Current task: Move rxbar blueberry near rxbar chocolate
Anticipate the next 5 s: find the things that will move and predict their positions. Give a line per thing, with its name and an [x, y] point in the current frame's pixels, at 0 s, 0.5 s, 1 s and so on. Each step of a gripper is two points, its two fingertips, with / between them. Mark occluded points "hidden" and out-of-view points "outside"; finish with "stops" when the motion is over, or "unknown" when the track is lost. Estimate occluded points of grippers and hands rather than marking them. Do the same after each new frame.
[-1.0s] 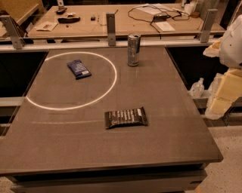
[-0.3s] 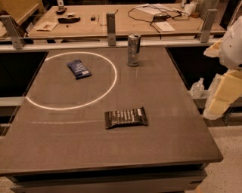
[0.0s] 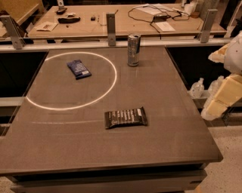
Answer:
robot gripper: [205, 116]/[209, 58] [199, 113]/[209, 65] [190, 103]/[199, 64] [184, 100]/[194, 62] [171, 99]/[183, 63] [139, 95]/[156, 62] [114, 91]/[134, 61] [101, 89]/[121, 58] [92, 89]/[111, 57] [87, 89]/[108, 58] [73, 90]/[97, 60]

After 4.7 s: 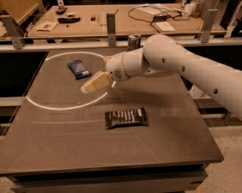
robot gripper: [82, 90]/[104, 59] [68, 90]/[93, 61] [62, 90]/[89, 61] [61, 88]/[88, 61] [60, 87]/[87, 61] [62, 88]/[88, 63] [64, 89]/[89, 66] [66, 88]/[91, 67] [69, 86]/[90, 67] [72, 82]/[88, 67] [76, 78]/[85, 69]

